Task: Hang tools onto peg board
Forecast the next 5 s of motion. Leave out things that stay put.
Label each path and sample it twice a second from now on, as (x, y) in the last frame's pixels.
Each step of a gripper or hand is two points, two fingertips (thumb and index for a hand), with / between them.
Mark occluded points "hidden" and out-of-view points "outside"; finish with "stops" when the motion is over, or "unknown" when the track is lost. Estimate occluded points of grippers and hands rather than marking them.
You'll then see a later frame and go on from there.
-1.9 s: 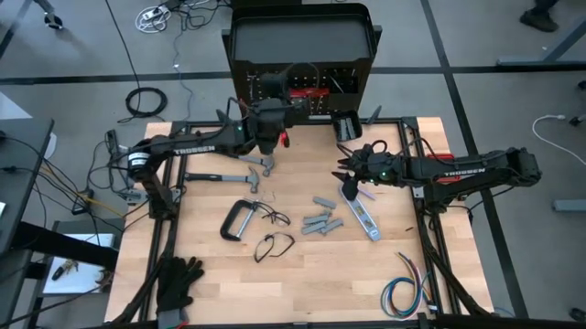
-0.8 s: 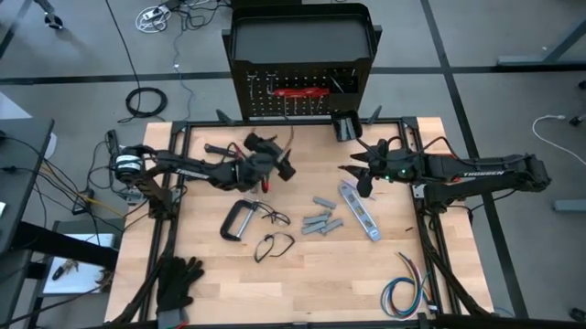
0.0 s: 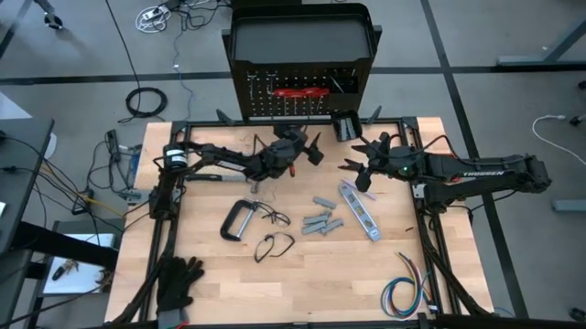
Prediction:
robot's left gripper: (304, 122)/(318, 132) (286, 109)/(301, 116) (276, 100)/(291, 105) (278, 98)/(293, 103) (282, 104)/(286, 105) (285, 107)/(285, 107) (285, 106)/(285, 106) (286, 109)/(286, 109) (284, 109)/(284, 109) (285, 102)/(285, 102) (283, 107)/(283, 107)

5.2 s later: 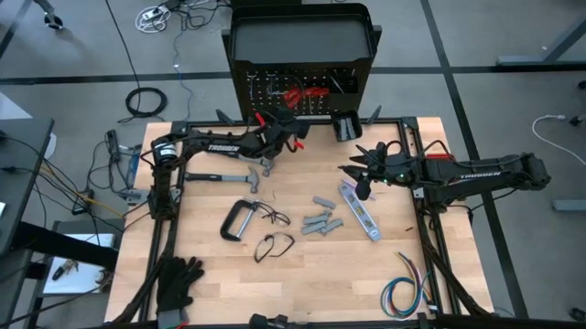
red T-handle hex key: (292, 98) (296, 114) (303, 149) (307, 165) stops
red T-handle hex key: (298, 102) (304, 116) (329, 164) (337, 177) stops
robot's left gripper: (285, 108)/(285, 108) (290, 119)/(290, 119) (297, 161)/(297, 161) (294, 175)/(296, 180) (313, 142)/(319, 149) (310, 117)/(319, 122) (313, 111)/(322, 113) (307, 105)/(317, 107) (305, 98)/(316, 98) (307, 98)/(317, 98) (312, 99)/(313, 99)

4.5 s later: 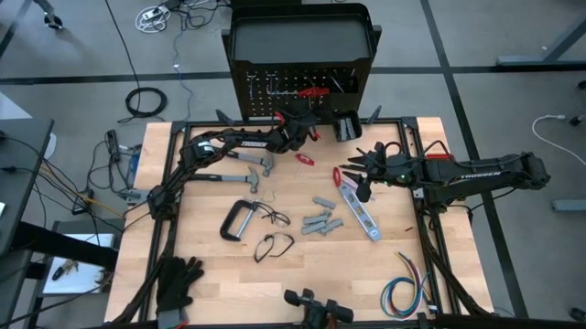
red T-handle hex key: (309, 97) (309, 96) (310, 98) (314, 107) (318, 116) (321, 129) (318, 156) hidden hidden (301, 177) (301, 177)
robot's left gripper: (307, 98)/(317, 98) (312, 99)/(313, 99) (313, 101)/(313, 101) (312, 99)/(312, 99) (310, 105)/(310, 105) (317, 128)/(317, 128) (313, 159)/(313, 159) (293, 176)/(294, 177) (302, 157)/(306, 168) (314, 123)/(321, 136) (313, 105)/(321, 116)
robot's right gripper: (343, 172)/(348, 160) (344, 172)/(349, 160) (344, 173)/(349, 161) (343, 174)/(348, 162) (343, 174)/(348, 162) (347, 176)/(352, 164) (353, 177)/(359, 166) stops

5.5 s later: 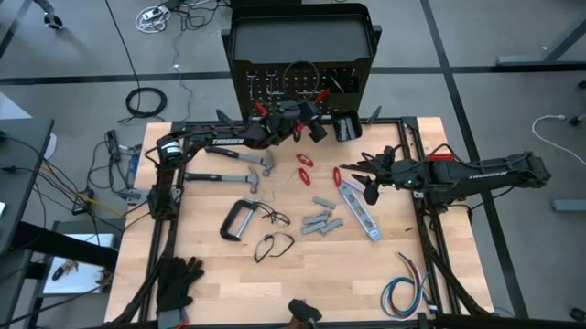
hand on the left: (303, 326)/(296, 318) (302, 320)/(294, 310) (303, 324)/(296, 315) (303, 327)/(296, 319) (308, 324)/(300, 315) (307, 318)/(299, 307) (306, 314)/(298, 303) (305, 312)/(298, 302) (307, 315)/(300, 305) (308, 319)/(300, 310) outside
robot's left gripper: (316, 98)/(324, 109) (316, 93)/(324, 104) (315, 96)/(323, 107) (316, 98)/(324, 109) (318, 96)/(326, 106) (317, 91)/(325, 102) (317, 93)/(322, 100) (315, 91)/(318, 97) (317, 94)/(318, 95) (316, 95)/(316, 96) (313, 101)/(314, 102)

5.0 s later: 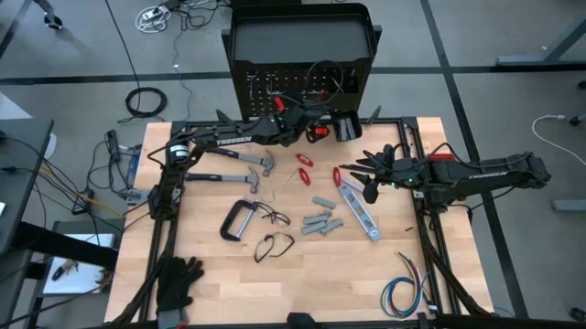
red T-handle hex key: (322, 101) hidden hidden hidden (303, 197) stops
robot's left gripper: (313, 101)/(314, 102) (302, 142)/(302, 143) (301, 176)/(301, 177) (299, 168)/(301, 181) (319, 178)/(321, 189) (309, 168)/(313, 179) (304, 158)/(310, 168) (304, 170)/(309, 180) stops
robot's right gripper: (351, 173)/(356, 162) (351, 174)/(357, 163) (351, 174)/(357, 163) (352, 172)/(359, 161) (351, 165)/(358, 154) (343, 139)/(351, 130) (340, 143)/(347, 132) (338, 140)/(346, 131) (338, 129)/(347, 123) (336, 129)/(345, 126) (337, 132)/(347, 129)

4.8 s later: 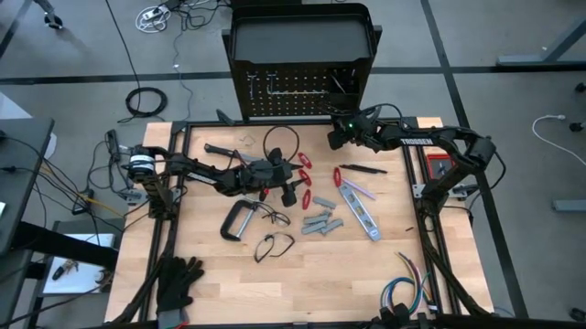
hand on the left: outside outside outside outside outside outside outside (311, 313)/(297, 311) (318, 311)/(303, 305) (322, 311)/(308, 306) (322, 313)/(310, 308)
robot's left gripper: (303, 167)/(307, 178) (304, 168)/(308, 180) (304, 169)/(308, 180) (304, 170)/(307, 181) (312, 155)/(317, 163) (318, 146)/(325, 153) (322, 141)/(324, 152) (324, 126)/(324, 137) (328, 127)/(325, 136) (331, 132)/(328, 137) (333, 132)/(333, 133)
robot's right gripper: (338, 132)/(348, 129) (334, 131)/(345, 127) (334, 136)/(344, 133) (332, 141)/(341, 137) (332, 141)/(340, 136) (336, 139)/(343, 133) stops

